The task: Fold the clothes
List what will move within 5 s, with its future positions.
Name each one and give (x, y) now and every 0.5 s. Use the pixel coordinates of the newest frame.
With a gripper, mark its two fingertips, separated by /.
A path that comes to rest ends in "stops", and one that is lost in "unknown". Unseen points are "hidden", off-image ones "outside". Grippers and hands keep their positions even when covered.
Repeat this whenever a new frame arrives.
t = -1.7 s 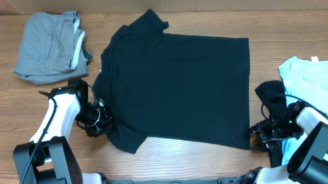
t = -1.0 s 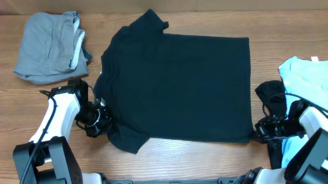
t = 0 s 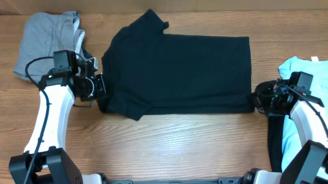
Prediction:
robot's left gripper: (109, 89)/(111, 88) (105, 98)/(119, 93) (112, 100)/(113, 100) (115, 89)/(115, 89) (114, 83)/(114, 83) (109, 76)/(110, 75) (104, 88)/(118, 80) (125, 96)/(143, 97) (131, 98)/(143, 101) (136, 93)/(137, 93) (141, 71)/(142, 71)
robot's right gripper: (248, 97)/(248, 97) (244, 89)/(248, 98) (242, 97)/(248, 107) (242, 98)/(247, 106) (244, 96)/(244, 96) (247, 87)/(247, 88) (245, 82)/(253, 101) (244, 80)/(255, 97) stops

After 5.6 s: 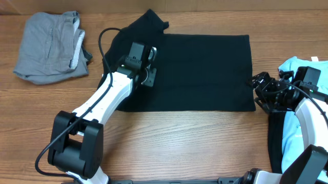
robot's left gripper: (144, 74)/(148, 75) (138, 80)/(147, 83) (145, 81)/(145, 81) (134, 73)/(151, 79) (123, 80)/(138, 84) (128, 81)/(134, 83) (119, 61)/(135, 66) (109, 86)/(125, 91) (96, 104)/(111, 101) (92, 107)/(110, 100) (95, 115)/(113, 107)
robot's right gripper: (244, 82)/(255, 99) (244, 83)/(255, 100) (244, 83)/(255, 100) (245, 83)/(256, 101) (245, 83)/(256, 101) (245, 83)/(256, 101) (245, 83)/(256, 101) (247, 85)/(259, 103) (249, 93)/(260, 107) (245, 101)/(248, 106) (244, 106)/(246, 108)

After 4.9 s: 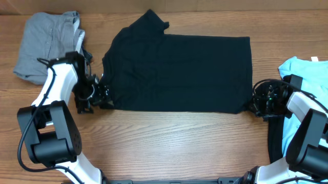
black t-shirt: (174, 71) (173, 72) (168, 77) (158, 86) (155, 89) (155, 89) (155, 89) (155, 89) (157, 90) (161, 93) (165, 96)
robot's left gripper: (93, 113)/(113, 104) (102, 106)/(106, 104) (95, 116)/(95, 116) (73, 129)/(83, 124) (69, 119)/(84, 110) (100, 44)/(124, 41) (122, 37)/(143, 38) (122, 42)/(143, 43) (97, 49)/(124, 52) (74, 72)/(105, 71) (65, 78)/(97, 74)
robot's right gripper: (244, 105)/(246, 108) (244, 106)/(245, 109) (242, 115)/(244, 118) (240, 125)/(246, 132) (252, 81)/(261, 91) (242, 56)/(251, 63) (237, 71)/(247, 80) (241, 67)/(252, 76) (237, 100)/(249, 112) (227, 125)/(238, 136) (234, 133)/(234, 133)

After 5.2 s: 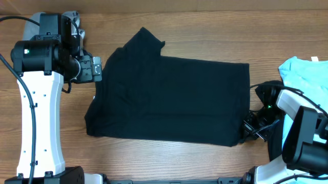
robot's left gripper: (65, 78)/(97, 74) (64, 99)/(95, 93) (82, 128)/(106, 116) (94, 141)/(106, 133) (97, 149)/(97, 149) (81, 137)/(101, 119) (84, 82)/(107, 73) (105, 49)/(127, 49) (131, 40)/(151, 44) (130, 47)/(142, 48) (135, 49)/(135, 49)
robot's right gripper: (243, 139)/(244, 140) (246, 117)/(259, 128) (248, 103)/(263, 117) (247, 102)/(262, 116) (247, 102)/(262, 116) (245, 98)/(260, 112) (241, 85)/(255, 98) (239, 86)/(253, 99) (238, 88)/(253, 102) (238, 89)/(252, 103) (244, 72)/(257, 82)

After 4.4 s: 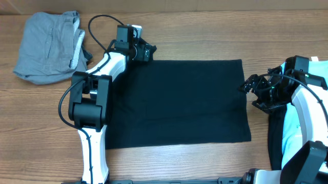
black t-shirt: (162, 99) (162, 99) (162, 100) (162, 100) (162, 100) (162, 100) (162, 101) (163, 103) (164, 106) (165, 109) (165, 109)
robot's left gripper: (127, 46)/(146, 49) (136, 49)/(136, 49) (131, 39)/(132, 39) (133, 49)/(133, 49) (132, 53)/(133, 53) (133, 53)/(133, 53) (133, 56)/(133, 56) (125, 61)/(125, 61) (115, 75)/(128, 75) (128, 64)/(145, 68) (138, 74)/(139, 75)
robot's right gripper: (238, 89)/(252, 103) (242, 77)/(255, 88) (247, 59)/(260, 68) (239, 62)/(250, 70) (235, 59)/(244, 65) (234, 59)/(241, 63) (238, 65)/(238, 65) (239, 68)/(239, 68) (241, 85)/(241, 85) stops

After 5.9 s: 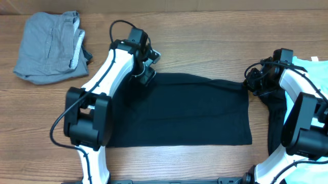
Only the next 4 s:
black t-shirt: (165, 109) (165, 109) (165, 109) (166, 111) (166, 114) (165, 118) stops
robot's left gripper: (139, 75)/(149, 82) (140, 76)/(140, 76) (123, 73)/(123, 73) (117, 80)/(117, 80) (114, 89)/(114, 89) (110, 98)/(110, 98) (103, 103)/(106, 103) (101, 102)/(112, 103) (105, 100)/(114, 101)
robot's right gripper: (243, 85)/(243, 85) (243, 85)/(243, 85) (242, 79)/(242, 79) (246, 77)/(247, 77) (252, 91)/(252, 91) (251, 97)/(251, 98) (245, 103)/(253, 109) (245, 99)/(254, 106) (245, 111)/(245, 111)

